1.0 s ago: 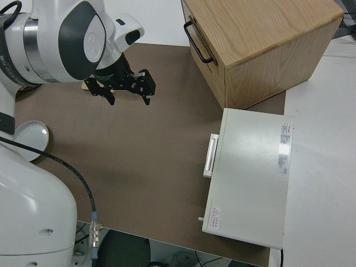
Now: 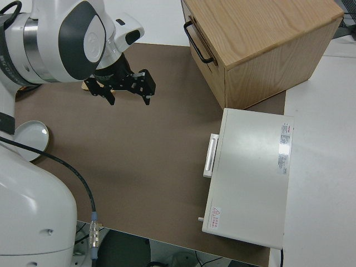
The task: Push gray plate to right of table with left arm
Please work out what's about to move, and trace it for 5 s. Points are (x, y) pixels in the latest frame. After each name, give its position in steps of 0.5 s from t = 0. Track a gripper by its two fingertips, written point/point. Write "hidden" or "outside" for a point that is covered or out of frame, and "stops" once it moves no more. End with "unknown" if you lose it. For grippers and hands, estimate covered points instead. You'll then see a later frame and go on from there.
gray plate: (28, 141) (28, 141) (28, 141) (28, 141) (28, 141) (29, 140) (44, 138) (65, 140) (90, 142) (100, 143) (104, 144)
left gripper: outside outside outside (21, 137)/(19, 140) (19, 137)/(18, 140) (17, 138)/(16, 140) (29, 139)/(28, 142) (50, 143)/(49, 146) (73, 148)/(73, 151) (84, 150)/(84, 153) (88, 148)/(88, 151)

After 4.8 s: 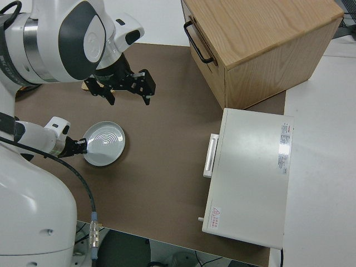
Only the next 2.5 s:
left gripper: (87, 150)/(87, 153) (90, 145)/(90, 147) (72, 129)/(71, 132) (59, 119)/(58, 122) outside outside

